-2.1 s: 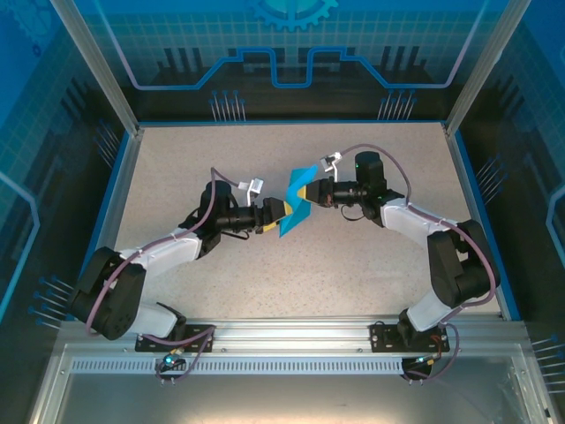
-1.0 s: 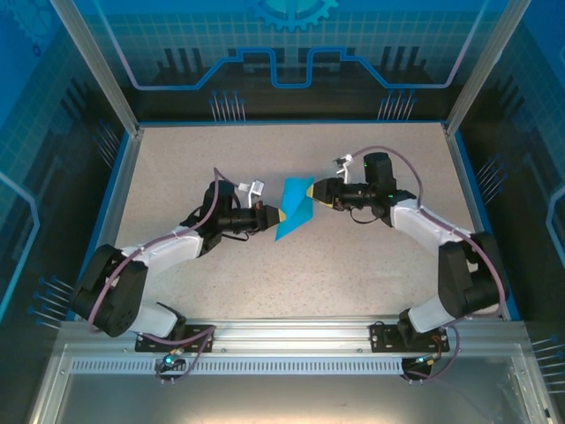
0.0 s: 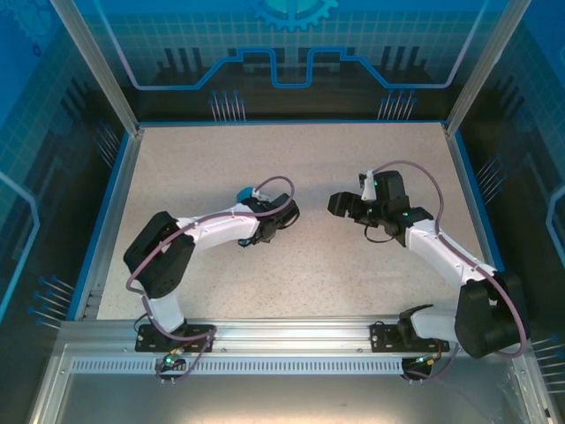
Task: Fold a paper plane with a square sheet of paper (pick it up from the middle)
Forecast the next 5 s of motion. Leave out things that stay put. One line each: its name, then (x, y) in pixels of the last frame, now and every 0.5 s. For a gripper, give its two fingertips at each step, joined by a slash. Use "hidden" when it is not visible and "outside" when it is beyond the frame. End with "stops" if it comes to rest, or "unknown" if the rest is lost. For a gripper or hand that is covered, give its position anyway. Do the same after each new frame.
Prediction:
blue folded paper: (247, 215) (259, 219) (269, 223) (268, 224) (267, 225) (269, 223) (271, 223) (272, 223) (277, 230) (282, 238) (279, 234)
robot's left gripper: (244, 226)/(248, 227) (263, 235)/(276, 237) (249, 220)/(273, 216) (215, 237)/(237, 222) (222, 237)/(244, 222) (242, 233)/(256, 222) (255, 236)/(264, 229) (265, 229)/(267, 228) (274, 240)/(275, 240) (274, 247)/(276, 246) (277, 242)/(279, 241)
robot's right gripper: (330, 204)/(349, 210) (332, 206)/(351, 213) (305, 219)/(328, 219) (255, 231)/(265, 228) (267, 231)/(277, 229) (276, 234)/(283, 233) (281, 236)/(285, 236) (283, 236)/(287, 236) (298, 230)/(314, 226) (294, 255)/(307, 245) (284, 262)/(292, 249)

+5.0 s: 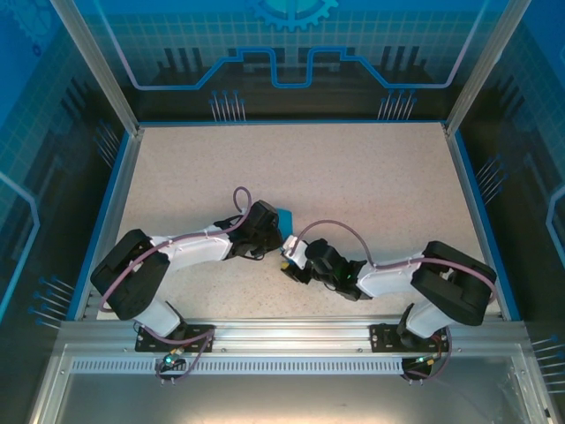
robot's left gripper: (277, 242)/(279, 241) (275, 243)/(277, 242) (272, 243)/(277, 241) (267, 237)/(271, 234) (271, 236)/(272, 236) (271, 236)/(272, 235) (257, 231)/(270, 222) (247, 236)/(264, 225) (262, 237)/(272, 231) (268, 240)/(276, 235) (274, 236)/(280, 233)
robot's right gripper: (284, 262)/(292, 249) (281, 259)/(287, 249) (283, 252)/(285, 249) (286, 254)/(287, 252) (279, 252)/(284, 243) (280, 248)/(282, 243) (284, 242)/(285, 241) stops

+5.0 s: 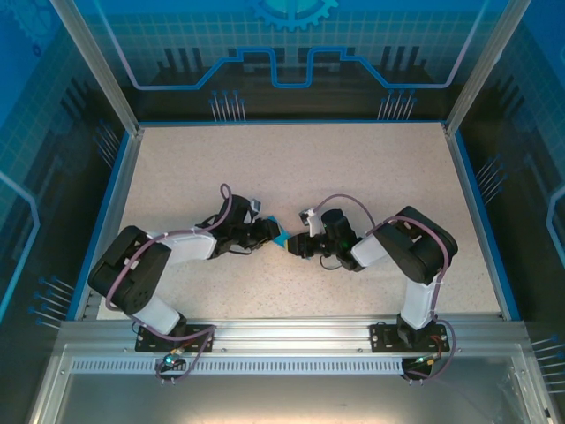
robot's left gripper: (274, 236)/(280, 233) (274, 236)/(279, 233) (272, 239)/(278, 235) (273, 234)/(279, 230) (275, 232)/(281, 227) (275, 233)/(281, 229) (272, 236)/(278, 232) (267, 237)/(272, 234) (265, 239)/(270, 236) (259, 243)/(261, 242) (259, 240)/(260, 239)
robot's right gripper: (285, 244)/(287, 243) (286, 245)/(290, 244) (285, 242)/(290, 240) (289, 241)/(290, 241) (286, 242)/(287, 242) (284, 242)/(287, 242) (282, 237)/(285, 236) (282, 235)/(286, 234) (281, 238)/(281, 238) (276, 242)/(276, 242) (274, 244)/(274, 244)

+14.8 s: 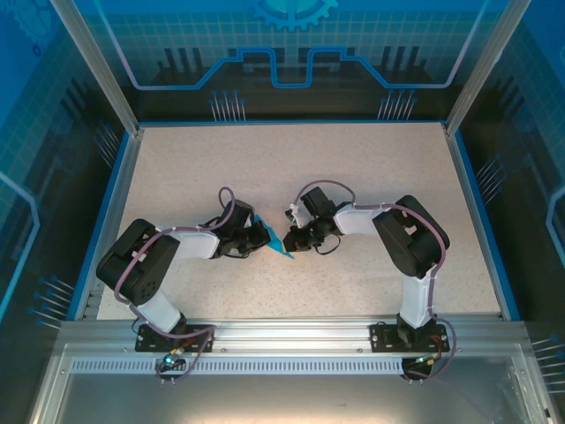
robot's left gripper: (267, 240)/(268, 239) (267, 239)/(267, 239) (266, 239)/(267, 239) (265, 239)/(266, 239) (264, 237)/(268, 235) (275, 238)/(278, 237) (275, 243)/(277, 242) (272, 243)/(274, 242) (268, 241)/(271, 240) (258, 236)/(261, 235) (249, 233)/(252, 231)

